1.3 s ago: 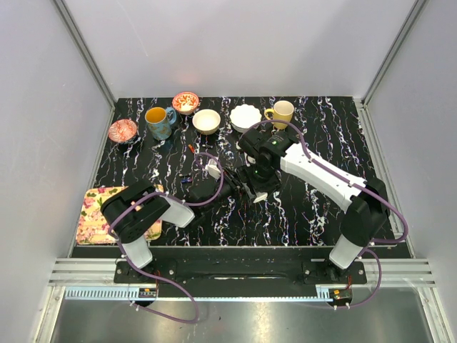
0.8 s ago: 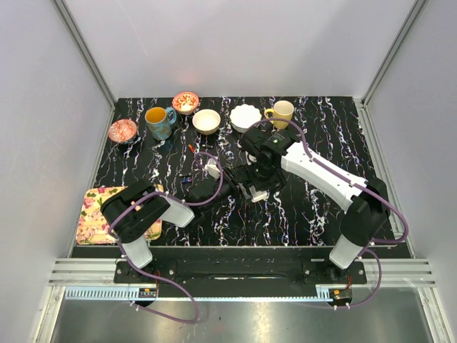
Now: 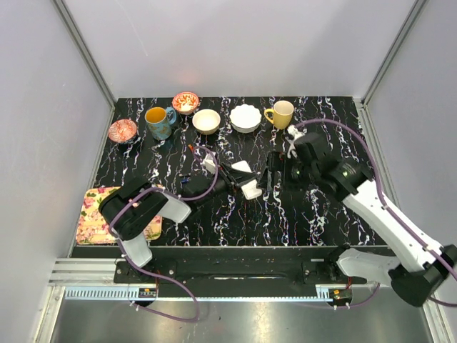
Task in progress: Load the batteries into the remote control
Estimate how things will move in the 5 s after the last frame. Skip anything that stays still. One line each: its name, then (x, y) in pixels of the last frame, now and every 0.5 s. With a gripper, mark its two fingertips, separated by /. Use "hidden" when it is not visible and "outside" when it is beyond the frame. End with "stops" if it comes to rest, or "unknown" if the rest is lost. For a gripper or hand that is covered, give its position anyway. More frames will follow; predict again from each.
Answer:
white remote control: (247, 180) (247, 181) (247, 181) (246, 181) (246, 181) (246, 180) (247, 180) (250, 182) (252, 182) (254, 185) (256, 188)
robot's left gripper: (257, 178)/(257, 176) (257, 178)/(257, 176) (258, 180)/(258, 178) (258, 179)/(257, 177) (258, 180)/(258, 178) (258, 178)/(257, 177) (260, 180)/(260, 178) (263, 181)/(263, 180) (264, 179)/(264, 177) (268, 187)/(268, 186) (268, 189)/(268, 187)
robot's right gripper: (258, 186)/(281, 186) (250, 191)/(266, 196) (244, 193)/(255, 197) (245, 196)/(252, 200) (244, 197)/(248, 199) (244, 197)/(246, 198) (245, 197)/(247, 198) (248, 195)/(249, 197) (249, 193)/(250, 195) (252, 193)/(255, 197) (254, 196)/(257, 199)

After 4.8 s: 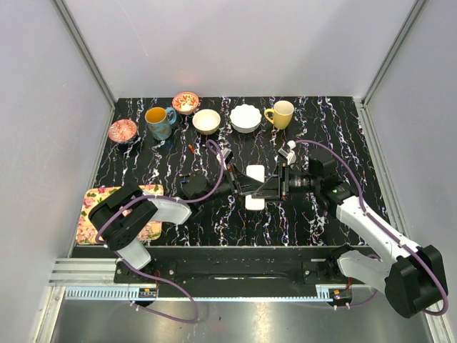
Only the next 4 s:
white remote control: (255, 187) (256, 189) (254, 184) (253, 180) (274, 170) (303, 170) (299, 165) stops
robot's left gripper: (268, 188)/(268, 187) (269, 189)/(269, 188) (265, 183)/(265, 182) (266, 177)/(266, 176) (235, 167)/(234, 156) (195, 159)/(206, 153) (194, 178)/(209, 174) (194, 182)/(210, 177) (195, 184)/(210, 179)
robot's right gripper: (253, 195)/(256, 198) (255, 197)/(257, 200) (255, 192)/(258, 196) (254, 192)/(254, 193) (261, 185)/(263, 186) (309, 181)/(312, 182) (307, 172)/(310, 171) (298, 178)/(307, 175) (285, 170)/(303, 168)

